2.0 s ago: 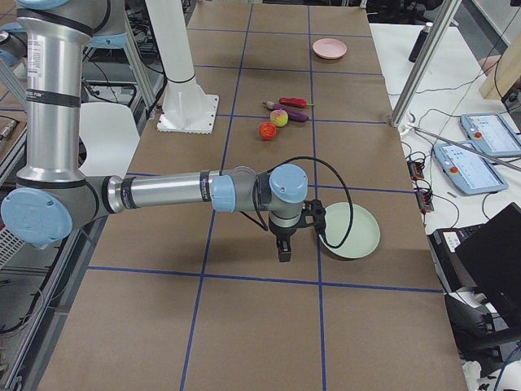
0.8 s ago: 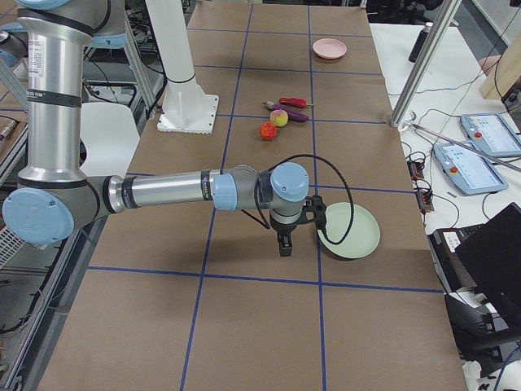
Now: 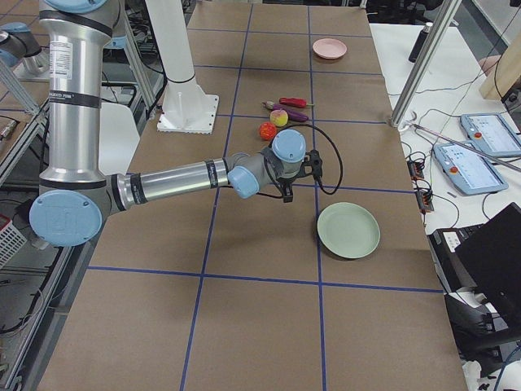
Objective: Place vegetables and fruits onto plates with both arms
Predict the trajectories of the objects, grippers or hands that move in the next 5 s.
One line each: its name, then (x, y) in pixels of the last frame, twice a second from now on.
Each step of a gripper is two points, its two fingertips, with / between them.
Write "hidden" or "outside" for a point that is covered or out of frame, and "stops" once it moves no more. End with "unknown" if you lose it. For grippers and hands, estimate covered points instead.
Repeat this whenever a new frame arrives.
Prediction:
red pomegranate: (267, 131) (267, 131) (267, 131) (267, 131) (267, 131) (267, 131) (277, 131) (288, 131) (311, 157) (340, 195) (349, 219)
robot's left gripper: outside outside outside/(283, 3) outside/(283, 6) outside/(283, 6) (286, 0)/(284, 7) (290, 15)/(288, 20) (293, 34)/(292, 39) (293, 62)/(293, 70) (296, 82)/(295, 91) (297, 91)/(296, 101)
robot's right gripper: (283, 172)/(286, 196) (285, 134)/(286, 155) (274, 116)/(275, 134) (268, 116)/(269, 132) (266, 119)/(268, 134) (266, 121)/(267, 136) (266, 122)/(268, 134) (281, 120)/(281, 132) (316, 141)/(317, 155) (344, 181)/(347, 197) (350, 217)/(351, 233)

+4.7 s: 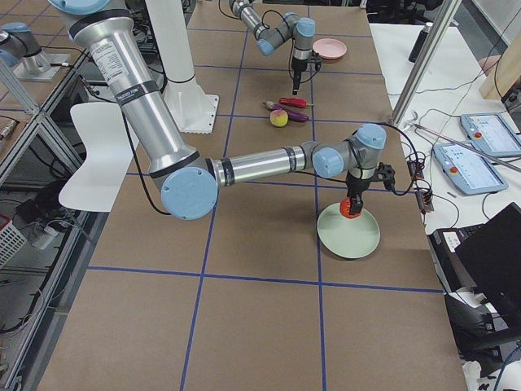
red pomegranate: (350, 208) (348, 225) (347, 243) stops
red chili pepper: (294, 103) (294, 103) (294, 103) (305, 87) (316, 71) (327, 53) (338, 33) (335, 42) (333, 51) stops
robot's left gripper: (295, 86)/(295, 95) (297, 92)/(296, 102) (295, 98)/(294, 104) (295, 99)/(295, 102) (313, 75)/(314, 78) (332, 47)/(333, 50) (338, 33)/(340, 36) (338, 34)/(340, 37) (337, 29)/(343, 39) stops
robot's right gripper: (349, 196)/(351, 212) (349, 224)/(350, 240) (351, 219)/(353, 240) (349, 184)/(352, 205) (329, 146)/(329, 164) (309, 114)/(306, 129) (298, 101)/(292, 116) (288, 103)/(282, 117) (284, 104)/(278, 117) (277, 109)/(271, 122) (278, 112)/(273, 123)

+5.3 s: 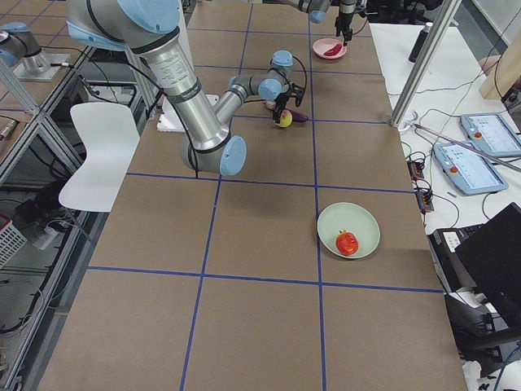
yellow-pink peach: (283, 119) (312, 129) (340, 138) (350, 181) (343, 209) (340, 219) stops
purple eggplant: (287, 112) (287, 112) (287, 112) (287, 112) (287, 112) (287, 112) (287, 112) (287, 112) (301, 93) (309, 71) (318, 49)
robot's left gripper: (337, 38)/(344, 47) (325, 60)/(333, 68) (303, 84)/(308, 92) (294, 93)/(294, 102) (293, 96)/(288, 105) (289, 106)/(282, 116) (293, 109)/(286, 118) (293, 112)/(289, 117) (306, 93)/(304, 98) (321, 54)/(322, 59) (326, 33)/(329, 38)
robot's right gripper: (283, 112)/(278, 122) (304, 111)/(299, 122) (341, 137)/(337, 151) (356, 187)/(353, 201) (343, 206)/(339, 220) (340, 210)/(336, 227) (345, 203)/(342, 222) (347, 197)/(344, 216) (348, 178)/(345, 198) (344, 170)/(341, 190) (337, 168)/(335, 189)

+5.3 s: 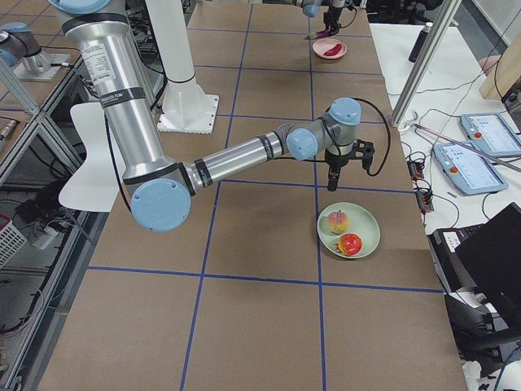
purple eggplant: (323, 34) (324, 39) (325, 43) (326, 47) stops
robot's left gripper: (326, 34)/(329, 37) (324, 36)/(328, 40) (324, 33)/(332, 41) (325, 21)/(329, 29) (326, 3)/(328, 10) outside/(313, 1) outside outside stops
robot's right gripper: (334, 169)/(331, 189) (333, 170)/(331, 191) (333, 171)/(330, 191) (334, 170)/(331, 190) (335, 175)/(332, 196) (327, 195)/(326, 219) (309, 216)/(308, 243) (302, 224)/(301, 251) stops

